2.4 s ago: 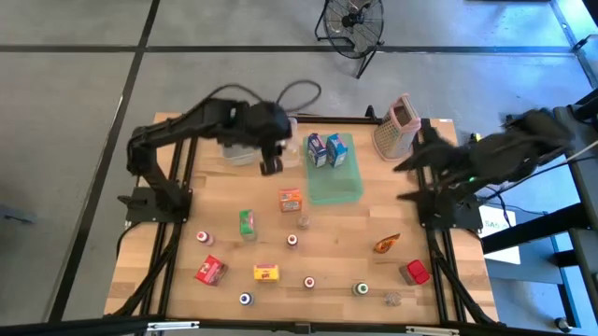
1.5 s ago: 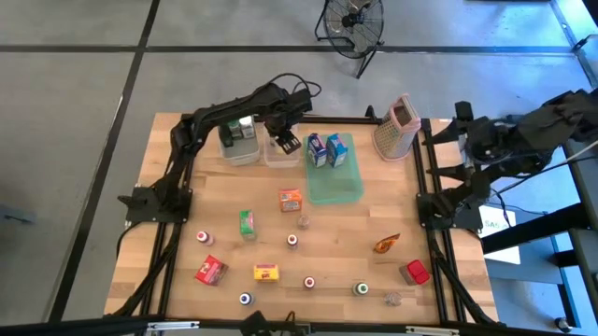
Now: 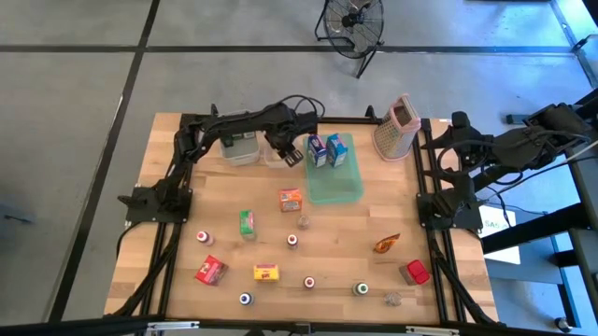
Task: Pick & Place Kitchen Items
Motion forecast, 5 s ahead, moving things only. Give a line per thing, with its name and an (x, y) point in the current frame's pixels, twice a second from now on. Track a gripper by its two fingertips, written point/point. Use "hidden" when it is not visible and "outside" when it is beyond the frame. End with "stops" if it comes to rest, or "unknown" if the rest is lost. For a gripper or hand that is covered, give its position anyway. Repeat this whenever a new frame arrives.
robot's left gripper: (276, 145)/(281, 151) (263, 143)/(268, 149) (266, 141)/(273, 146) (269, 142)/(275, 147) (269, 143)/(274, 149) (269, 143)/(275, 148) (269, 141)/(274, 148) (270, 142)/(275, 148) (270, 141)/(276, 149) (270, 145)/(277, 153) (266, 143)/(273, 151)

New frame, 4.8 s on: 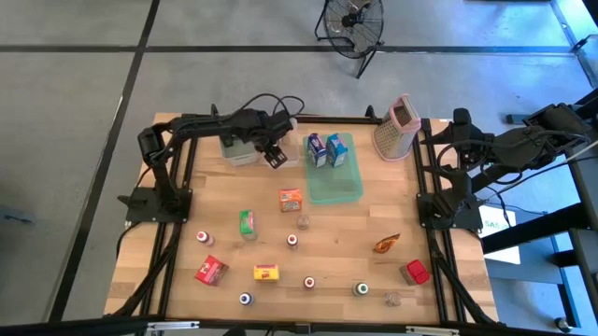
robot's left gripper: (266, 146)/(273, 154) (262, 139)/(269, 148) (253, 160)/(261, 168) (251, 177)/(259, 187) (253, 171)/(259, 189) (243, 172)/(247, 194) (225, 183)/(232, 204) (220, 193)/(227, 215) (216, 205)/(221, 227) stops
robot's right gripper: (418, 168)/(420, 144) (419, 169)/(420, 145) (419, 174)/(420, 150) (406, 185)/(407, 160) (396, 209)/(392, 185) (364, 230)/(360, 203) (320, 207)/(318, 181) (291, 207)/(292, 187) (289, 204)/(290, 185) (289, 203)/(290, 184) (288, 208)/(289, 190)

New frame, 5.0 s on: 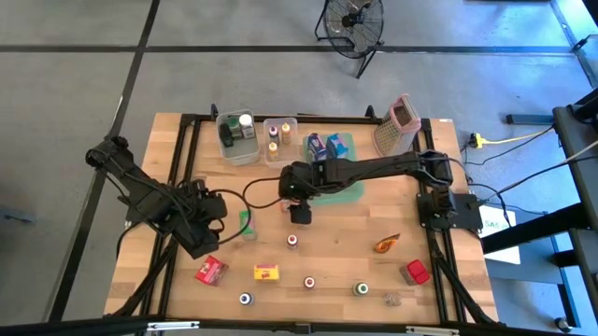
orange carton: (291, 200) (291, 200) (290, 202) (287, 195) (295, 187) (317, 178) (327, 167) hidden hidden (347, 173) (349, 174)
robot's right gripper: (288, 208)/(289, 190) (288, 209)/(289, 191) (289, 205)/(289, 195) (285, 200)/(286, 193) (296, 183)/(298, 176) (319, 180)/(323, 173) (335, 162)/(341, 156) (361, 162)/(368, 158) (351, 163)/(358, 161) (344, 163)/(350, 162) (347, 169)/(354, 167)

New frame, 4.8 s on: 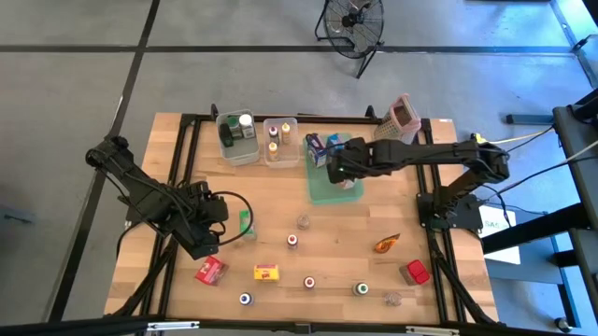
orange carton: (349, 175) (350, 173) (348, 169) (346, 165) (344, 162) (342, 163) (344, 166) (349, 165) (349, 157) (346, 153) (344, 154)
robot's right gripper: (346, 168)/(352, 167) (347, 166)/(354, 164) (343, 167)/(350, 165) (344, 161)/(350, 160) (339, 157)/(345, 155) (336, 157)/(343, 156) (335, 164)/(341, 162) (346, 160)/(352, 159) (347, 151)/(353, 150) (344, 146)/(350, 145) (340, 151)/(347, 150)

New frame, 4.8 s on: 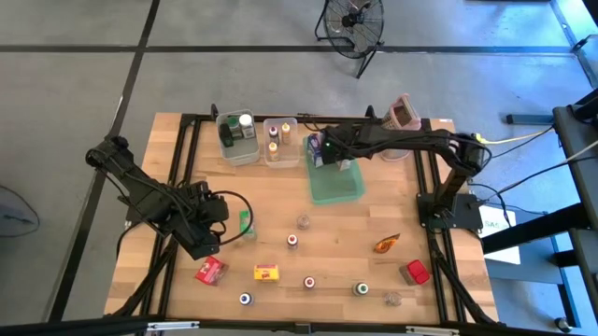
robot's left gripper: (219, 208)/(224, 232) (219, 209)/(224, 232) (219, 209)/(224, 232) (219, 209)/(223, 233) (215, 216)/(218, 239) (215, 216)/(218, 239) (215, 216)/(218, 239) (215, 216)/(218, 239) (249, 207)/(255, 231) (237, 218)/(242, 240) (205, 224)/(202, 248)
robot's right gripper: (341, 151)/(347, 149) (340, 151)/(347, 149) (335, 151)/(348, 147) (334, 149)/(348, 145) (337, 148)/(351, 142) (330, 150)/(344, 142) (317, 193)/(327, 177) (351, 260)/(353, 239) (364, 261)/(365, 239) (367, 263)/(364, 241) (351, 258)/(352, 237)

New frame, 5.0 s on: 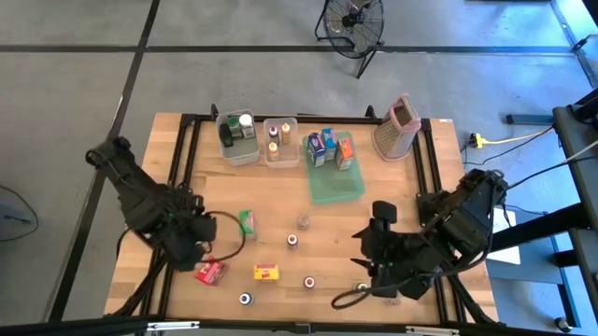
robot's left gripper: (205, 224)/(202, 248) (194, 220)/(187, 242) (202, 224)/(191, 243) (206, 225)/(195, 243) (209, 227)/(198, 246) (210, 230)/(200, 248) (209, 232)/(203, 244) (207, 235)/(204, 243) (198, 215)/(198, 225) (225, 181)/(228, 190) (269, 142)/(272, 150)
robot's right gripper: (351, 258)/(352, 237) (323, 247)/(328, 226) (298, 268)/(303, 248) (289, 268)/(294, 248) (287, 265)/(293, 245) (288, 268)/(293, 248) (290, 273)/(293, 251) (291, 270)/(292, 247) (324, 260)/(325, 238) (364, 253)/(365, 232) (371, 255)/(370, 233)

